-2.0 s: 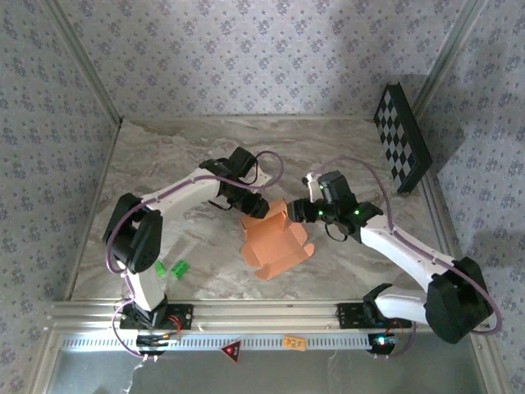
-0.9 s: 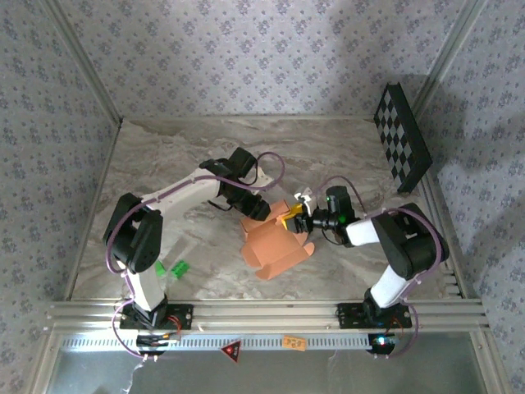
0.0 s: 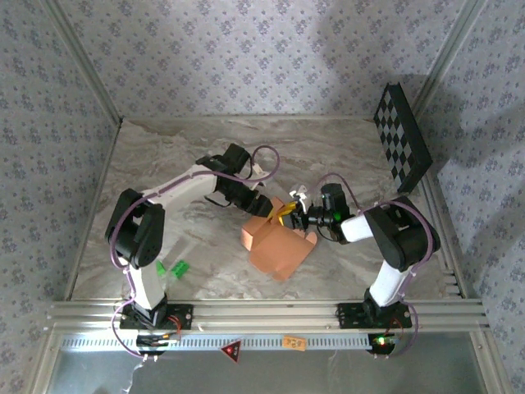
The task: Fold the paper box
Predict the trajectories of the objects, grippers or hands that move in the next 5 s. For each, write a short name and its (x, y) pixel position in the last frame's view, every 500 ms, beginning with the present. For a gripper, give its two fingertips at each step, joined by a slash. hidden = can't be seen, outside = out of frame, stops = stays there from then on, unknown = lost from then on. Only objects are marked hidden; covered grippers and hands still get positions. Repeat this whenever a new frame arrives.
orange paper box: (277, 240) (278, 241) (277, 242) (270, 244) (266, 247) (265, 250) (263, 253) (265, 253) (266, 247) stops
robot's left gripper: (261, 211)/(271, 215) (264, 210)/(274, 214) (263, 209)/(273, 212) (261, 210)/(271, 213) (249, 196)/(260, 197) (240, 206)/(250, 206) (246, 216)/(253, 216) (254, 216)/(258, 216) (249, 212)/(256, 212) (242, 215)/(248, 215) (250, 223)/(255, 223)
robot's right gripper: (277, 216)/(281, 211) (275, 216)/(278, 211) (272, 212)/(272, 211) (273, 214)/(273, 213) (272, 219)/(274, 217) (271, 226)/(276, 220) (269, 229)/(272, 224) (265, 227)/(268, 224) (267, 221)/(267, 220) (270, 218)/(270, 217) (272, 214)/(272, 214)

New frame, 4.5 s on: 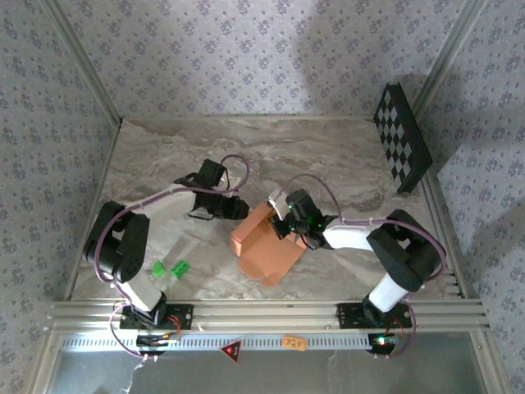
orange paper box: (267, 244) (267, 244) (267, 244) (267, 244) (263, 244) (259, 245) (256, 245) (257, 245) stops
robot's left gripper: (242, 215)/(248, 215) (250, 223)/(255, 223) (238, 208)/(249, 208) (251, 203)/(264, 205) (251, 206)/(262, 207) (253, 205)/(262, 206) stops

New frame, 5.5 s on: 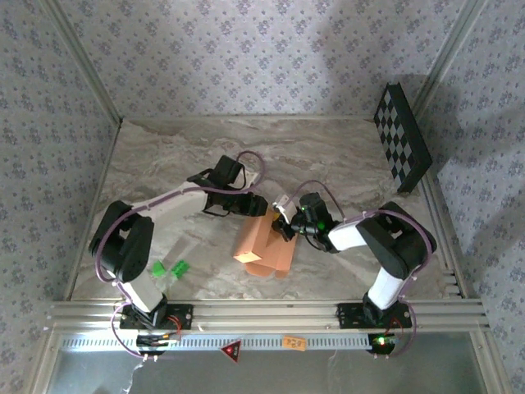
orange paper box: (267, 243) (264, 243) (261, 243) (260, 243) (260, 244) (259, 245) (257, 246) stops
robot's left gripper: (256, 210)/(266, 211) (238, 207)/(252, 206) (234, 208)/(252, 208) (234, 202)/(254, 204) (239, 204)/(254, 207) (241, 210)/(254, 213) (241, 210)/(254, 213) (240, 210)/(254, 212) (236, 209)/(256, 210) (236, 209)/(255, 209) (230, 204)/(251, 202)
robot's right gripper: (269, 220)/(270, 219) (264, 217)/(264, 216) (260, 219)/(260, 218) (262, 223)/(263, 222) (262, 223)/(263, 221) (257, 219)/(259, 213) (253, 219)/(255, 217) (252, 220)/(252, 220) stops

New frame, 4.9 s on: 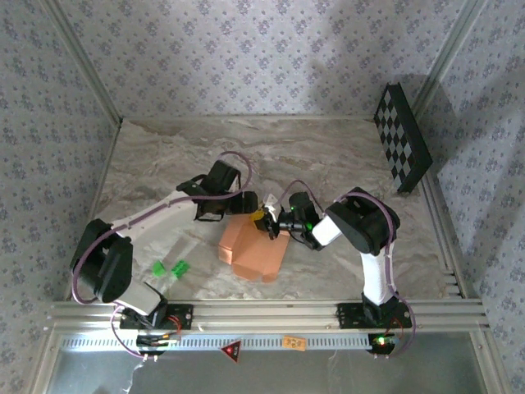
orange paper box: (254, 245) (254, 245) (254, 247) (256, 248) (261, 250) (262, 250) (260, 244) (261, 237) (266, 235) (268, 230) (272, 233)
robot's left gripper: (230, 205)/(252, 204) (231, 205)/(253, 203) (234, 209)/(254, 208) (236, 210)/(250, 210) (239, 211)/(252, 211) (242, 212)/(254, 212) (237, 214)/(258, 212) (209, 198)/(232, 193) (213, 229)/(230, 224) (233, 233)/(244, 230) (234, 235)/(245, 233)
robot's right gripper: (251, 219)/(251, 219) (252, 220)/(252, 219) (251, 218)/(251, 218) (250, 220)/(252, 216) (248, 223)/(251, 216) (248, 222)/(249, 221) (251, 215)/(252, 214) (261, 220)/(262, 220) (274, 222)/(275, 221) (281, 217)/(282, 216) (278, 221)/(279, 219)

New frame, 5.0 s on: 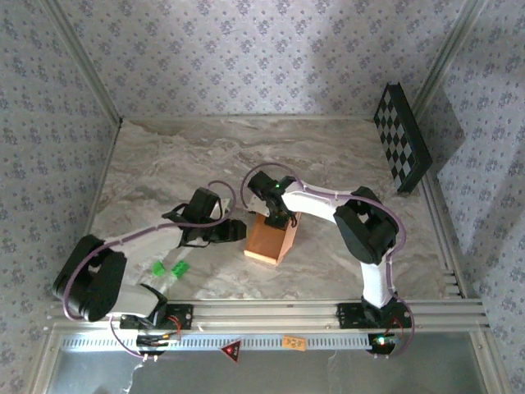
orange paper box: (272, 233) (272, 242) (272, 249) (272, 248) (270, 250) (268, 250) (267, 251) (266, 251) (266, 249) (266, 238) (266, 227)
robot's left gripper: (234, 235)/(246, 233) (229, 234)/(241, 233) (227, 235)/(239, 233) (226, 235)/(238, 233) (225, 234)/(237, 232) (221, 234)/(233, 231) (220, 234)/(232, 232) (232, 228)/(241, 226) (229, 221)/(239, 219) (213, 210)/(224, 209) (198, 205)/(216, 206)
robot's right gripper: (278, 221)/(279, 219) (274, 236)/(276, 228) (271, 236)/(272, 231) (273, 231)/(273, 230) (272, 231)/(272, 231) (268, 231)/(269, 226) (258, 214)/(262, 205) (291, 203)/(306, 199) (290, 230)/(295, 229) (288, 210)/(289, 210) (261, 196)/(261, 195)

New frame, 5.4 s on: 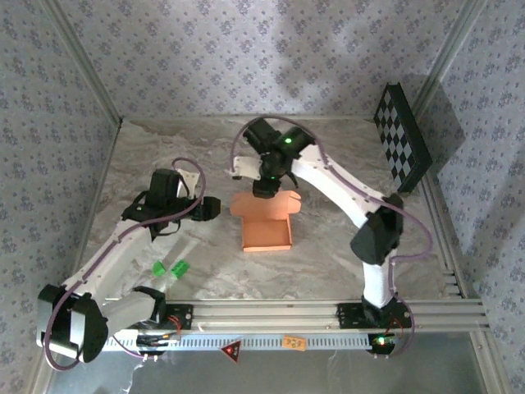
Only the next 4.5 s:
orange paper box: (266, 218) (266, 218) (266, 218) (265, 218) (266, 213) (267, 194) (267, 186) (266, 190) (265, 196) (263, 197)
robot's left gripper: (200, 203)/(218, 205) (214, 207)/(231, 212) (228, 198)/(241, 203) (232, 202)/(238, 205) (234, 200)/(238, 202) (238, 182)/(243, 183) (242, 172)/(248, 171) (243, 182)/(248, 181) (243, 191)/(249, 189) (241, 201)/(247, 200)
robot's right gripper: (260, 192)/(262, 179) (296, 198)/(307, 186) (293, 206)/(298, 199) (294, 204)/(295, 202) (293, 199)/(294, 198) (293, 181)/(293, 181) (293, 177)/(294, 177) (289, 179)/(290, 179) (287, 184)/(288, 184) (287, 195)/(287, 195)

